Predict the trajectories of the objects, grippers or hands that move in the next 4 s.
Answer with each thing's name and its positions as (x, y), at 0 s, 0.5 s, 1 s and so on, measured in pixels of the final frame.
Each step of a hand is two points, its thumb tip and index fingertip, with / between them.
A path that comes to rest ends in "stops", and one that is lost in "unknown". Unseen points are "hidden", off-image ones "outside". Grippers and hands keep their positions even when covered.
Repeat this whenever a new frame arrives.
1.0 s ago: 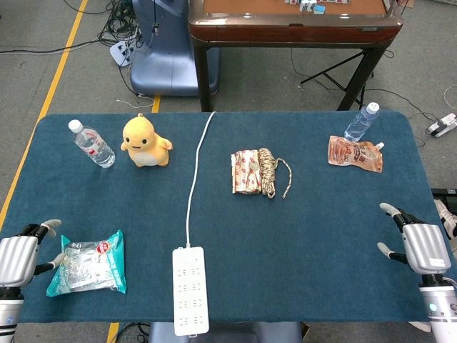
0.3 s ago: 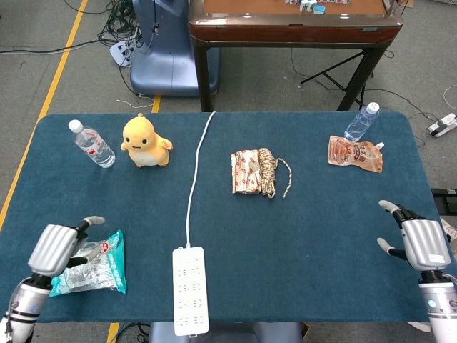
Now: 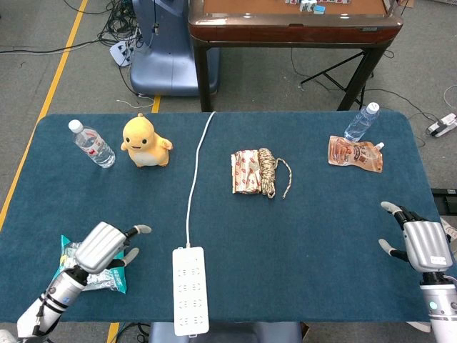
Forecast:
left hand: (137, 250)/(150, 230) (165, 267)/(182, 250) (172, 274)/(190, 258) (171, 274)/(187, 259) (172, 276)/(189, 260) (173, 275)/(190, 260) (173, 276)/(191, 260) (156, 262)/(171, 241) (134, 243)/(148, 217)

